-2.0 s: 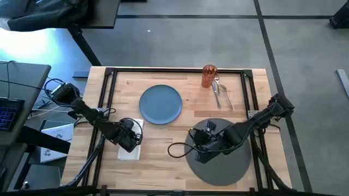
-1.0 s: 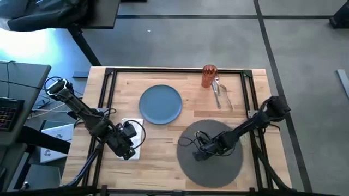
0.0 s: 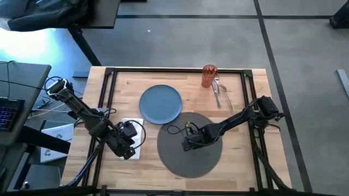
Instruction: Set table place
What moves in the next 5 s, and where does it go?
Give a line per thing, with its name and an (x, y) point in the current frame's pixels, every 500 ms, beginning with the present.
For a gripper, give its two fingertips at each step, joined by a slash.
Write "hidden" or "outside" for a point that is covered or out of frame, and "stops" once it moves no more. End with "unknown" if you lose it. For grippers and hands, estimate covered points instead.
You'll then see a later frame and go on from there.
round gray placemat: (190, 145) (182, 140) (182, 140) (181, 140) (183, 140) (183, 140) (183, 140) (183, 140) (183, 140) (179, 141) (175, 141)
blue plate: (160, 104) (158, 102) (158, 102) (157, 102) (156, 106) (165, 112) (182, 133) (184, 135) (183, 137) (180, 138) (176, 138)
left gripper: (127, 158)/(133, 153) (128, 158)/(134, 153) (130, 158)/(135, 152) (133, 154)/(139, 148) (134, 154)/(139, 148) (134, 154)/(139, 148) (134, 154)/(139, 148) (137, 149)/(142, 143) (138, 148)/(143, 142) (135, 147)/(140, 141) (131, 146)/(137, 140)
right gripper: (183, 144)/(185, 150) (173, 132)/(176, 138) (170, 105)/(172, 111) (168, 102)/(169, 107) (170, 100)/(171, 104) (184, 102)/(185, 106) (200, 119)/(202, 125) (202, 122)/(204, 127) (200, 124)/(203, 130) (199, 125)/(202, 132) (198, 126)/(201, 133)

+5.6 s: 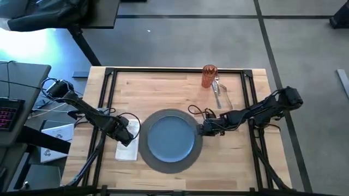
silver fork: (227, 96) (227, 96) (227, 96) (227, 96) (227, 96) (227, 96) (229, 103) (225, 115) (190, 118) (156, 122) (135, 132)
translucent red cup: (209, 76) (209, 76) (209, 76) (209, 76) (209, 76) (209, 76) (209, 82) (210, 92) (207, 95) (205, 99) (203, 101)
left gripper: (127, 145)/(132, 139) (130, 145)/(135, 140) (130, 149)/(135, 144) (135, 147)/(139, 142) (141, 143)/(145, 137) (147, 137)/(150, 131) (149, 137)/(152, 130) (147, 139)/(150, 132) (142, 133)/(144, 128) (137, 127)/(138, 124) (134, 125)/(135, 123)
right gripper: (197, 127)/(199, 134) (196, 128)/(198, 134) (197, 130)/(198, 137) (207, 117)/(208, 124) (216, 102)/(217, 108) (219, 98)/(221, 104) (221, 103)/(223, 109) (218, 111)/(220, 117) (186, 120)/(188, 125) (154, 130)/(156, 134) (134, 137)/(135, 140)

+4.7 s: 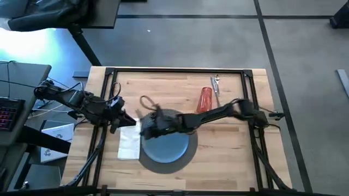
silver fork: (142, 123) (130, 138) (129, 138) (130, 138) (132, 139) stops
translucent red cup: (204, 101) (203, 101) (202, 101) (203, 101) (203, 101) (204, 101) (204, 101) (204, 100) (195, 90) (195, 81) (192, 84)
left gripper: (135, 124)/(136, 122) (133, 125)/(134, 123) (132, 126)/(133, 124) (132, 126)/(133, 124) (132, 126)/(133, 124) (133, 124)/(134, 122) (136, 118)/(136, 116) (138, 113)/(138, 111) (139, 107)/(139, 105) (141, 103)/(141, 101) (142, 104)/(142, 102)
right gripper: (141, 133)/(143, 137) (129, 140)/(130, 142) (127, 139)/(128, 141) (125, 140)/(127, 142) (126, 145)/(129, 146) (160, 127)/(165, 133) (196, 109)/(205, 113) (203, 101)/(212, 102) (198, 91)/(205, 95) (194, 70)/(199, 75) (191, 71)/(197, 76)

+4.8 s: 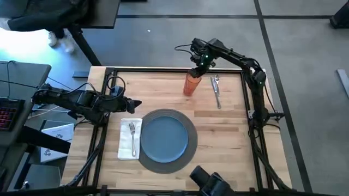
silver spoon: (218, 85) (218, 85) (218, 85) (217, 86) (219, 87) (224, 91) (208, 120) (194, 138) (189, 141) stops
silver knife: (216, 93) (216, 93) (216, 93) (216, 92) (219, 93) (227, 103) stops
left gripper: (142, 103)/(142, 101) (142, 105)/(142, 102) (142, 106)/(142, 104) (143, 107)/(143, 104) (144, 107)/(144, 105) (145, 111)/(145, 108) (145, 113)/(145, 111) (144, 119)/(145, 117) (143, 123)/(144, 121) (145, 120)/(145, 118) (147, 113)/(147, 110)
right gripper: (190, 72)/(195, 77) (193, 70)/(198, 75) (213, 81)/(218, 85) (210, 82)/(213, 88) (210, 85)/(212, 90) (214, 89)/(216, 94) (201, 115)/(203, 121) (189, 133)/(191, 139) (184, 138)/(185, 144) (194, 127)/(196, 134) (213, 109)/(216, 115)

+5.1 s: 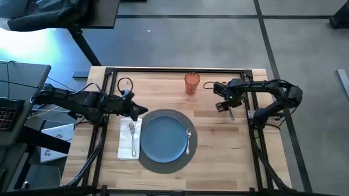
translucent red cup: (192, 84) (192, 84) (192, 84) (192, 84) (192, 84) (192, 84) (192, 84) (192, 84) (192, 84) (191, 86) (188, 100)
silver knife: (227, 104) (225, 109) (206, 139) (197, 143) (194, 145) stops
left gripper: (148, 111)/(148, 109) (148, 110)/(148, 108) (148, 117)/(148, 115) (147, 120)/(148, 118) (147, 121)/(148, 119) (148, 119)/(148, 117) (148, 117)/(149, 114) stops
right gripper: (217, 106)/(220, 111) (215, 112)/(219, 117) (201, 137)/(204, 144) (191, 143)/(193, 150) (189, 139)/(192, 145) (200, 127)/(203, 133) (213, 115)/(215, 119) (222, 107)/(222, 109) (217, 97)/(217, 101) (195, 86)/(196, 95) (188, 102)/(192, 108)

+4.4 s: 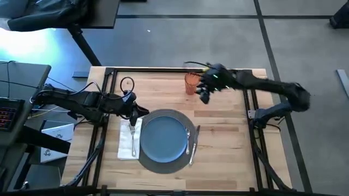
translucent red cup: (192, 84) (189, 97) (186, 110) hidden hidden (186, 111) stops
left gripper: (149, 113)/(149, 111) (149, 115)/(149, 113) (148, 117)/(149, 115) (148, 118)/(149, 116) (148, 119)/(149, 116) (148, 118)/(148, 116) (148, 118)/(148, 116) (148, 117)/(149, 115) (146, 116)/(147, 114) (143, 115)/(144, 113) (141, 114)/(141, 111)
right gripper: (197, 82)/(196, 93) (189, 99)/(192, 105) (182, 115)/(189, 118) (179, 125)/(186, 128) (178, 123)/(186, 127) (204, 101)/(205, 107) (225, 101)/(226, 104) (223, 106)/(223, 108) (221, 108)/(221, 110) stops

